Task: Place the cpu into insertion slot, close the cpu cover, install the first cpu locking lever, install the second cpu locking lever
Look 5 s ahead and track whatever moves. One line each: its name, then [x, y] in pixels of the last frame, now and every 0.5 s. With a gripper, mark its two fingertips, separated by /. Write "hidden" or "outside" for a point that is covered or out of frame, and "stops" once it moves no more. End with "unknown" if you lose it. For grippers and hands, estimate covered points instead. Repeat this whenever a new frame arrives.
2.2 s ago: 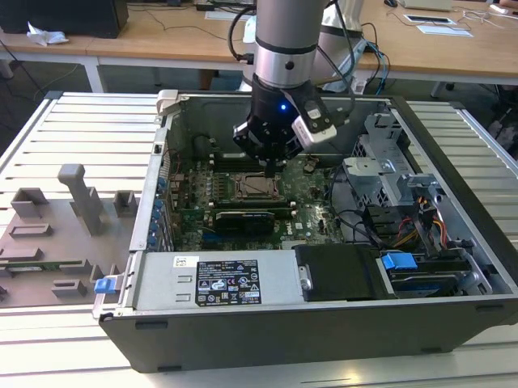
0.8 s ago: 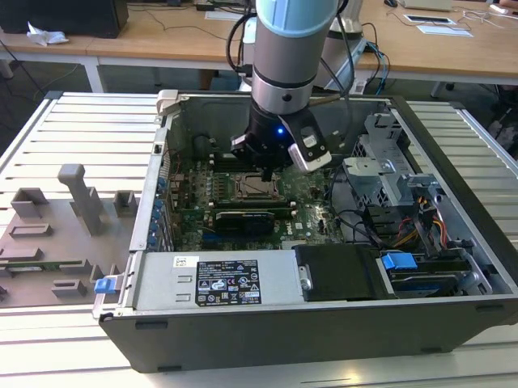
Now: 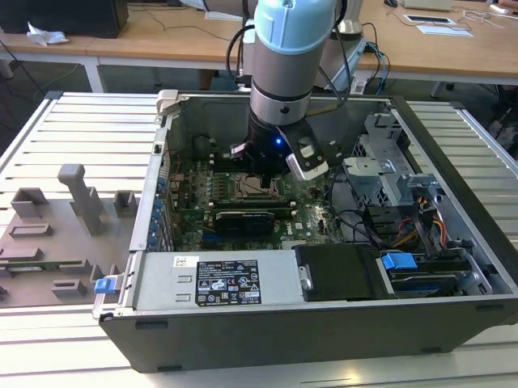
metal cpu locking lever: [256, 189] [256, 189] [256, 190] [255, 192] [255, 194] [254, 196] stops
gripper: [265, 184]/[265, 184] [265, 188]/[265, 188] [264, 190]/[264, 190] [265, 191]/[264, 191] [260, 192]/[259, 192] [254, 195]/[254, 195] [245, 197]/[245, 197] [241, 199]/[241, 199] [238, 198]/[238, 199] stops

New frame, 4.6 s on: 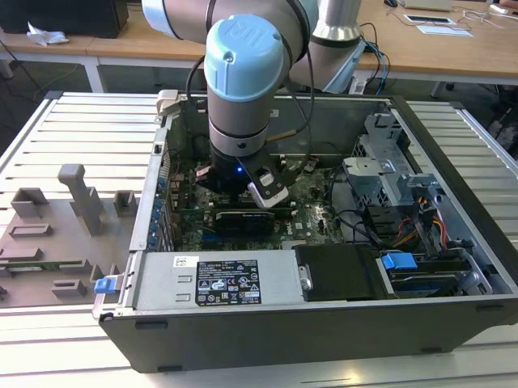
gripper: [234, 199]/[234, 199] [234, 199]/[234, 199] [234, 198]/[233, 198] [236, 194]/[235, 194] [247, 191]/[247, 191] [258, 189]/[257, 189] [259, 189]/[259, 189] [259, 188]/[259, 188] [259, 189]/[259, 189] [261, 176]/[260, 176] [261, 167]/[261, 167]

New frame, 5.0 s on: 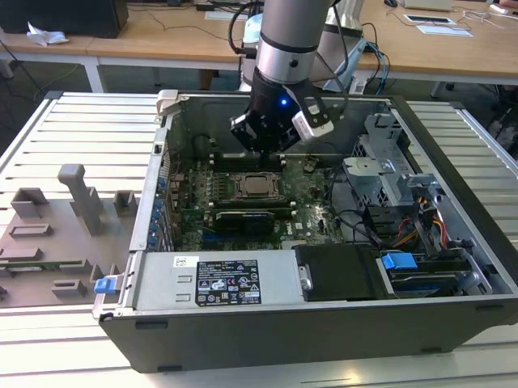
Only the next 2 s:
gripper: [261, 167]/[261, 167] [262, 160]/[262, 160] [263, 155]/[262, 155] [263, 149]/[263, 149] [264, 145]/[263, 145]

